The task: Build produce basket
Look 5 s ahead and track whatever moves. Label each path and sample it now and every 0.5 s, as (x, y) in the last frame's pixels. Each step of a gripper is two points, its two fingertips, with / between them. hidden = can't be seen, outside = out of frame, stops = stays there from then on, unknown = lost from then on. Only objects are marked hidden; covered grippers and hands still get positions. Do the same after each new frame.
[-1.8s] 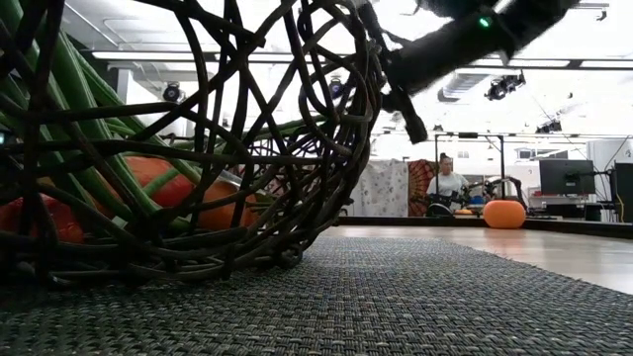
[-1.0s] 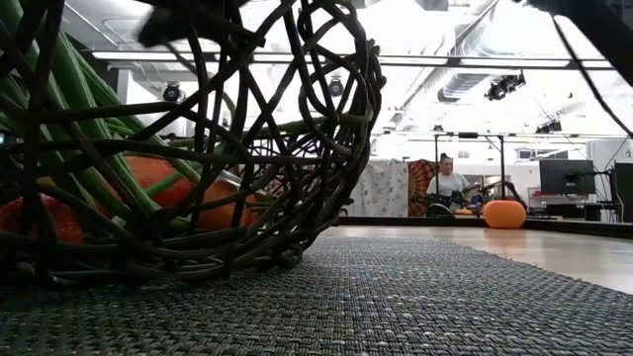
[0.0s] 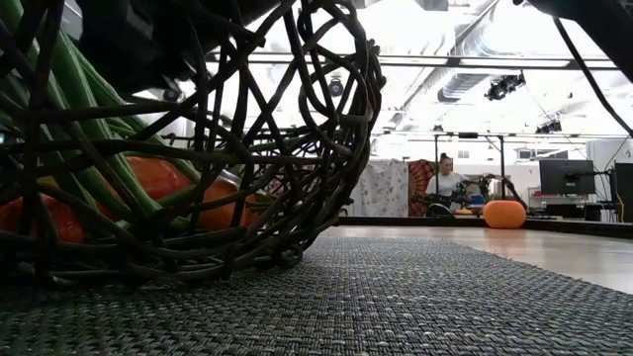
bundle of green long beans: (87, 124) (87, 124) (87, 124) (87, 124) (87, 124) (87, 124) (87, 124) (87, 124) (79, 120) (85, 102) (116, 74)
robot's right gripper: (60, 90)/(82, 96) outside/(42, 37) outside outside outside outside outside outside outside outside outside

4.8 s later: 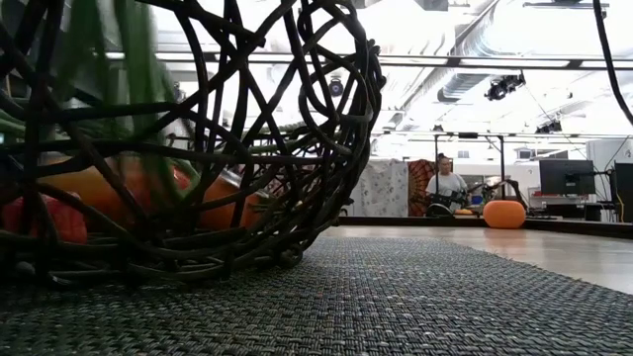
bundle of green long beans: (107, 79) (130, 66) (154, 52) (160, 47) (163, 44) (163, 42) (99, 20) (267, 17) (293, 25) (307, 25) (289, 25)

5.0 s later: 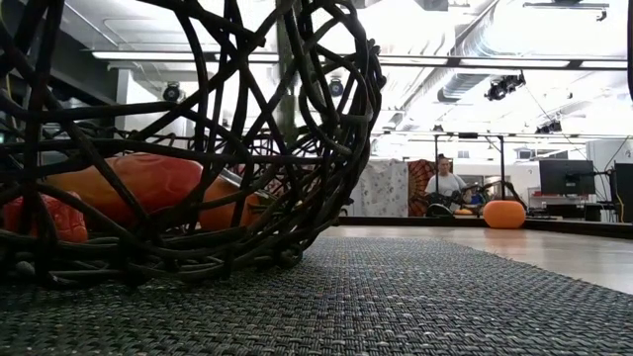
dark wicker basket: (163, 138) (143, 146) (124, 153) stops
bundle of green long beans: (289, 25) (269, 22) (249, 20) (190, 5) (153, 34) (158, 50) (188, 41) (206, 41) (185, 61) (193, 66) (218, 35)
red-yellow mango: (127, 189) (69, 191) (12, 193) stops
orange carrot: (220, 206) (185, 209) (150, 213) stops
long red toy food: (44, 220) (61, 216) (79, 213) stops
robot's left gripper: outside outside outside outside outside (190, 31)/(189, 32) outside outside outside outside outside

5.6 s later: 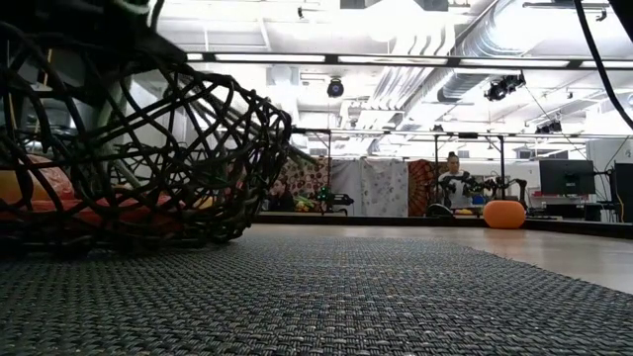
bundle of green long beans: (173, 104) (143, 107) (124, 107) (99, 106) (100, 104) (104, 104) (103, 104) (100, 104) (106, 106) (112, 108) (143, 125)
red-yellow mango: (12, 193) (12, 193) (12, 193) (12, 193) (11, 192) (9, 191) (7, 188) (18, 181) (19, 170) stops
orange carrot: (150, 213) (150, 213) (150, 213) (150, 213) (151, 212) (155, 211) (156, 212) (148, 209) (144, 195) (141, 193) (139, 193)
robot's left gripper: (189, 41)/(189, 41) (149, 38)/(149, 38) (122, 16)/(122, 15) (120, 27)/(120, 27) (149, 84)/(149, 84) (149, 93)/(148, 93) (149, 126)/(149, 125) (147, 136)/(142, 132) (133, 132)/(116, 126) (131, 129)/(110, 125) (120, 137)/(95, 134)

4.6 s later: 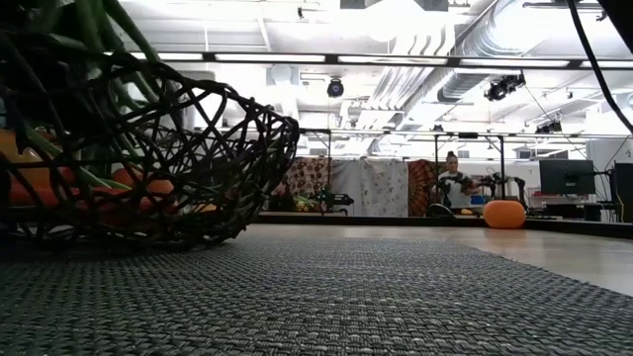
dark wicker basket: (127, 153) (125, 153) (125, 153) (120, 157) (120, 160) (140, 147) (154, 138) (166, 133) (174, 131) (183, 133) (216, 128)
bundle of green long beans: (114, 109) (151, 129) (170, 136) (165, 138) (163, 140) (163, 143) (166, 145) (169, 145) (171, 142) (169, 148) (193, 155)
red-yellow mango: (20, 168) (18, 169) (18, 169) (16, 154) (17, 143) (23, 152) (37, 149) (43, 143) (17, 139) (32, 135) (55, 107)
orange carrot: (140, 193) (139, 194) (139, 194) (139, 181) (141, 172) (163, 178) (177, 179) (187, 177) (192, 174) (189, 179) (193, 172)
long red toy food: (82, 202) (81, 202) (81, 202) (80, 196) (83, 195) (108, 204) (129, 206) (140, 203) (130, 196) (144, 201) (193, 204)
gray woven placemat: (296, 298) (296, 298) (296, 298) (291, 298) (290, 299) (302, 297) (308, 296) (312, 296) stops
robot's left gripper: (130, 129)/(110, 125) (119, 138)/(94, 136) (117, 138)/(91, 135) (121, 109)/(92, 101) (129, 95)/(101, 88) (134, 123)/(105, 123) (140, 159)/(111, 166) (157, 120)/(123, 120) (141, 96)/(84, 89) (157, 98)/(106, 89) (194, 43)/(152, 17)
robot's right gripper: outside (160, 21)/(160, 21) (226, 28)/(226, 29) (225, 61)/(225, 61) (226, 59)/(226, 59) (223, 61)/(223, 61) (224, 63)/(224, 63) (229, 68)/(230, 68) (231, 93)/(231, 93) (234, 138)/(235, 138) (240, 161)/(240, 161)

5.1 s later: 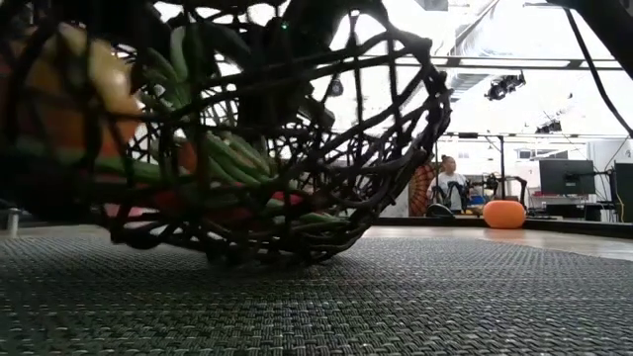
dark wicker basket: (220, 127) (228, 125) (226, 141) (224, 143) (277, 129) (308, 135) (326, 138) stops
bundle of green long beans: (193, 156) (203, 158) (203, 153) (234, 163) (257, 153) (285, 165) (305, 172) stops
red-yellow mango: (61, 101) (129, 119) (188, 138) (192, 145) (220, 127) (299, 156) (346, 179) stops
orange carrot: (193, 170) hidden hidden hidden hidden hidden (249, 202) (249, 202) (249, 202) (249, 202) (255, 202)
long red toy food: (198, 203) (208, 201) (242, 195) (248, 198) (272, 196) (349, 212) (396, 222) stops
robot's left gripper: (203, 38)/(166, 8) (219, 41)/(198, 8) (240, 6)/outside (235, 39)/(212, 25) (246, 4)/outside outside outside outside outside outside outside
robot's right gripper: (240, 162)/(240, 162) (237, 161)/(237, 161) (249, 101)/(249, 101) (308, 77)/(309, 77) (315, 142)/(315, 142) (296, 145)/(296, 145) (310, 86)/(310, 86) (308, 106)/(308, 106) (287, 128)/(288, 129) (291, 116)/(304, 127) (349, 48)/(361, 68)

